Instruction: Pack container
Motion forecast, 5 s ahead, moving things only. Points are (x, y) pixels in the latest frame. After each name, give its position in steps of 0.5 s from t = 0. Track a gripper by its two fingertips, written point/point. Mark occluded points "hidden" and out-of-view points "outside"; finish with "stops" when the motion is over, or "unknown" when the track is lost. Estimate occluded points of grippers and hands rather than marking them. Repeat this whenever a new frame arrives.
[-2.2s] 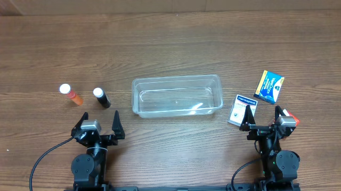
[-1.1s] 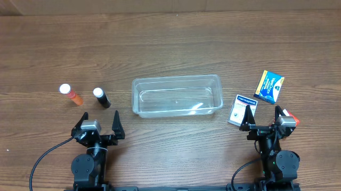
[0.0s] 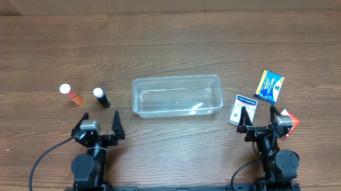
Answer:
dark bottle with white cap: (102, 98) (102, 98) (102, 98) (103, 98) (107, 97) (116, 94) (142, 90) (143, 93) stops
robot's left gripper: (88, 114)/(116, 112) (75, 112)/(107, 107) (76, 98)/(106, 89) (90, 94)/(115, 85) (101, 95)/(108, 92) (116, 74)/(123, 73) (139, 83)/(145, 83) (138, 89)/(149, 88) (78, 79)/(110, 70) (58, 94)/(83, 80) (66, 95)/(81, 87)
robot's right gripper: (243, 107)/(270, 107) (248, 94)/(276, 100) (243, 96)/(270, 104) stops

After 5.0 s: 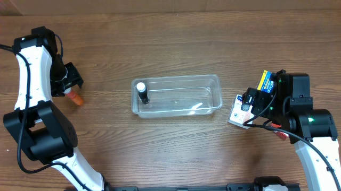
orange tube with white cap: (71, 94) (71, 94) (106, 94) (139, 100) (142, 105) stops
white Hansaplast box: (242, 111) (242, 111) (242, 111) (242, 111) (242, 111) (242, 111) (243, 112) (244, 112) (221, 106) (193, 98) (200, 98)
robot's left gripper: (66, 95)/(81, 87) (67, 94)/(74, 91) (84, 85)/(91, 82) (134, 100)/(141, 99) (133, 106)/(152, 105) (97, 80)/(129, 75) (65, 85)/(99, 74) stops
robot's right gripper: (243, 98)/(270, 105) (243, 98)/(270, 105) (243, 98)/(270, 105) (243, 98)/(270, 106) (243, 98)/(270, 106) (249, 96)/(278, 105) (234, 107)/(258, 115) (234, 112)/(252, 118) (236, 90)/(255, 96) (195, 94)/(215, 92) (198, 96)/(215, 94)

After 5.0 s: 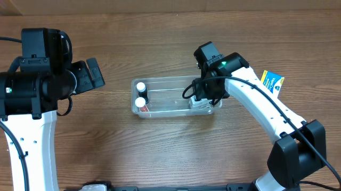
blue and yellow VapoDrops box: (269, 87) (269, 87) (269, 87) (269, 87) (269, 87) hidden (269, 87) (269, 87) (259, 82) (247, 76) (176, 92)
robot's right gripper: (198, 96)/(215, 94) (210, 98)/(215, 98) (204, 93)/(209, 93) (209, 103)/(213, 102) (203, 93)/(208, 92) (207, 92)/(221, 90) (265, 69)/(289, 80) (257, 85)/(279, 94) (259, 87)/(276, 94) (237, 79)/(258, 83) (165, 97)/(184, 94)

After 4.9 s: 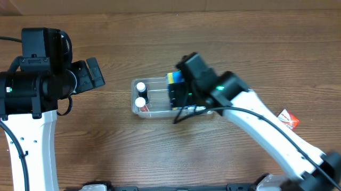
blue and yellow VapoDrops box: (178, 90) (171, 96) stops
small red box: (284, 124) (284, 124) (284, 124) (284, 124) (284, 124) (283, 125) (271, 101) (203, 83) (202, 93) stops
robot's right gripper: (171, 95)/(191, 92) (163, 99)/(181, 97) (161, 99)/(184, 98) (271, 69)/(295, 88) (281, 110)/(300, 130) (273, 118)/(289, 133) (264, 94)/(280, 103) (194, 86)/(210, 84) (195, 90)/(210, 90) (195, 91)/(215, 91) (253, 53)/(283, 62)

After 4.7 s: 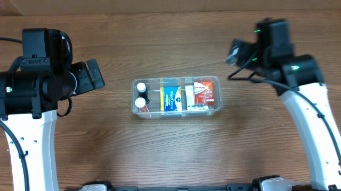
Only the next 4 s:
robot's left gripper: (65, 87)/(99, 76) (55, 116)/(92, 107) (75, 149)/(105, 136) (75, 149)/(105, 136) (75, 149)/(105, 136) (75, 150)/(105, 136) (82, 114)/(110, 109) (87, 114)/(114, 111) (87, 114)/(114, 111)
robot's right gripper: (233, 50)/(262, 58) (262, 83)/(294, 92) (261, 107)/(291, 118) (258, 106)/(283, 111) (240, 108)/(267, 106) stops

